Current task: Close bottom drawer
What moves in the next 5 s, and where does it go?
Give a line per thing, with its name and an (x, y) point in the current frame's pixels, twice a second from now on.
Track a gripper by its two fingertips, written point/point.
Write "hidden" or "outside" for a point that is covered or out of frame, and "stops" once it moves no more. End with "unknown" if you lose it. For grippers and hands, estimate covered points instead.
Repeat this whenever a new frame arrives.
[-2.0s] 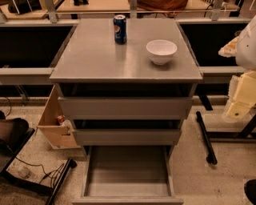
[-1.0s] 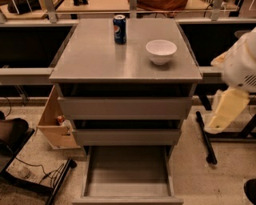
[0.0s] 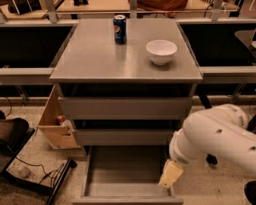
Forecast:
robot gripper: (175, 134)/(163, 186) (168, 149)/(161, 194) (163, 162)/(158, 199) (159, 178)/(157, 202) (160, 187)/(159, 199) (160, 196)/(158, 202) (160, 199)/(158, 203) outside outside outside outside

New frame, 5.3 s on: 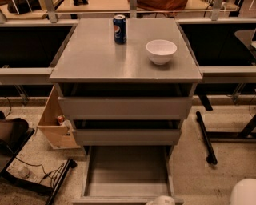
grey drawer: (128, 175) (128, 171) (128, 166) (128, 162) (128, 161) (128, 158) (128, 156) (128, 152) (128, 149) (128, 147) (128, 146)
robot gripper: outside (143, 200)/(141, 203) (143, 198)/(141, 201) (143, 194)/(141, 199) (141, 192)/(139, 196) (141, 189)/(139, 193) (140, 184)/(138, 188) (141, 182)/(139, 186) (142, 178)/(140, 182) (142, 174)/(140, 178) (143, 170)/(141, 174)

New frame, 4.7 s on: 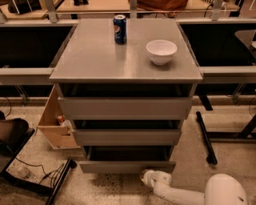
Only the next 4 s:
grey drawer: (128, 147) (128, 145) (128, 145) (128, 145) (128, 143) (128, 141) (128, 139) stops
robot gripper: (143, 173)/(141, 176) (144, 169)/(142, 173) (144, 168)/(142, 172) (145, 167)/(141, 173) (146, 165)/(140, 176) (147, 162)/(140, 179) (148, 159)/(139, 182) (146, 163)/(143, 174) (148, 160)/(146, 164)

